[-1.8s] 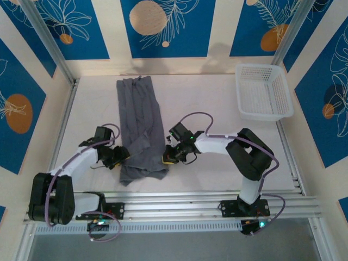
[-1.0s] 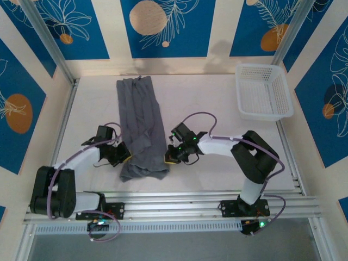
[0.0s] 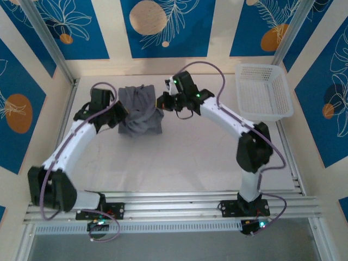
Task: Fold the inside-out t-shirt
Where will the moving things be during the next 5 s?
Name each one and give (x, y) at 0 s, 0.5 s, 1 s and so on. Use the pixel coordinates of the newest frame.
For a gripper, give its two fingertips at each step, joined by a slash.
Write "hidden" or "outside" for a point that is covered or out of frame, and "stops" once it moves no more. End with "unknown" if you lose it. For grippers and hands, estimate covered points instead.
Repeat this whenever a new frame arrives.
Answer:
gray t-shirt: (140, 111) (139, 110) (139, 109) (139, 108) (139, 108) (148, 126) (154, 141) (155, 146) (154, 145) stops
robot's left gripper: (125, 114)/(125, 114) (123, 106)/(124, 104) (111, 112)/(118, 104) (117, 134)/(124, 127) (125, 127)/(125, 127) (124, 136)/(124, 136) (124, 164)/(131, 160) (135, 159)/(143, 154) (142, 129)/(143, 128) (123, 119)/(133, 111) (128, 128)/(138, 123)
robot's right gripper: (157, 105)/(157, 105) (151, 96)/(155, 97) (162, 103)/(172, 107) (152, 121)/(159, 123) (155, 120)/(155, 120) (167, 128)/(168, 128) (177, 159)/(184, 160) (176, 141)/(183, 143) (169, 120)/(171, 122) (175, 109)/(185, 115) (169, 120)/(178, 123)

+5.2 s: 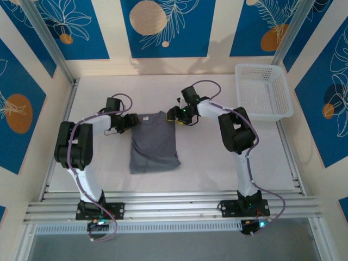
gray t-shirt: (154, 143) (154, 143) (154, 144) (154, 144) (158, 126) (164, 118) (164, 125) (162, 135) (159, 146) (155, 157) (153, 159)
robot's left gripper: (130, 128)/(139, 123) (131, 128)/(138, 124) (144, 124)/(148, 122) (145, 124)/(147, 123) (140, 100)/(140, 100) (139, 115)/(139, 115) (146, 136)/(146, 136) (149, 128)/(151, 128) (137, 139)/(146, 138) (121, 149)/(134, 145) (115, 152)/(128, 147)
robot's right gripper: (168, 119)/(176, 122) (165, 122)/(169, 123) (167, 123)/(168, 124) (167, 123)/(169, 124) (169, 102)/(170, 103) (163, 107)/(163, 107) (171, 153)/(172, 153) (181, 115)/(189, 118) (182, 115)/(185, 116) (156, 134)/(156, 134) (140, 162)/(141, 161)

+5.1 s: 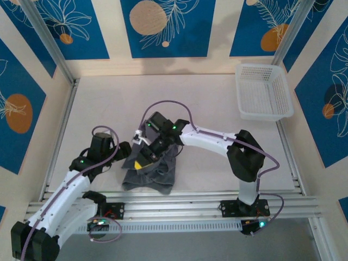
gray t-shirt: (153, 159) (153, 159) (153, 159) (154, 159) (154, 159) (154, 159) (155, 157) (158, 147) (163, 127) (162, 132) (162, 132)
robot's left gripper: (114, 152)/(128, 147) (125, 154)/(139, 150) (142, 158)/(145, 158) (128, 169)/(131, 168) (121, 172)/(137, 166) (127, 172)/(134, 168) (138, 174)/(145, 170) (145, 152)/(146, 152) (148, 134)/(149, 133) (140, 155)/(149, 148) (135, 156)/(145, 150)
robot's right gripper: (137, 168)/(139, 167) (172, 143)/(179, 144) (168, 160)/(176, 160) (170, 173)/(182, 175) (162, 170)/(175, 174) (162, 170)/(170, 173) (161, 170)/(170, 173) (170, 151)/(170, 151) (173, 131)/(180, 138) (176, 150)/(186, 155) (178, 147)/(186, 151)

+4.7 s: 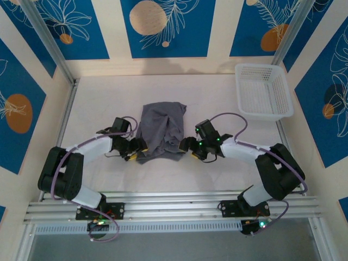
gray t-shirt: (162, 132) (162, 132) (166, 141) (171, 128) (174, 124) (174, 124) (174, 135) (174, 142) (130, 132) (111, 128) (107, 124)
robot's left gripper: (136, 156)/(146, 150) (141, 156)/(146, 152) (145, 157)/(145, 157) (155, 108)/(155, 108) (160, 114)/(166, 109) (157, 103)/(164, 99) (166, 131)/(172, 129) (155, 122)/(169, 121) (126, 143)/(142, 140) (110, 153)/(121, 140) (107, 145)/(113, 132)
robot's right gripper: (181, 148)/(191, 154) (179, 147)/(182, 149) (180, 158)/(180, 158) (191, 119)/(192, 119) (194, 118)/(198, 123) (192, 111)/(197, 116) (187, 127)/(192, 130) (196, 133)/(202, 137) (148, 132)/(153, 135) (156, 117)/(161, 121) (167, 120)/(172, 123)

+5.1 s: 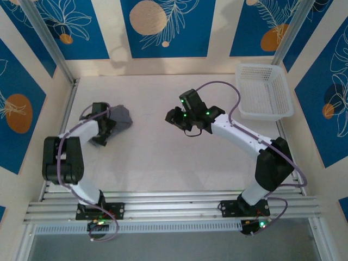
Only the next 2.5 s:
gray t-shirt: (106, 123) (103, 99) (106, 92) stops
robot's left gripper: (105, 140)/(111, 127) (97, 110)/(105, 101) (98, 100)/(105, 91) (92, 100)/(105, 88) (94, 127)/(113, 123) (105, 129)/(123, 130)
robot's right gripper: (168, 119)/(173, 122) (174, 116)/(179, 119) (179, 110)/(185, 114) (220, 110)/(234, 115) (225, 124)/(242, 126) (222, 122)/(239, 123)

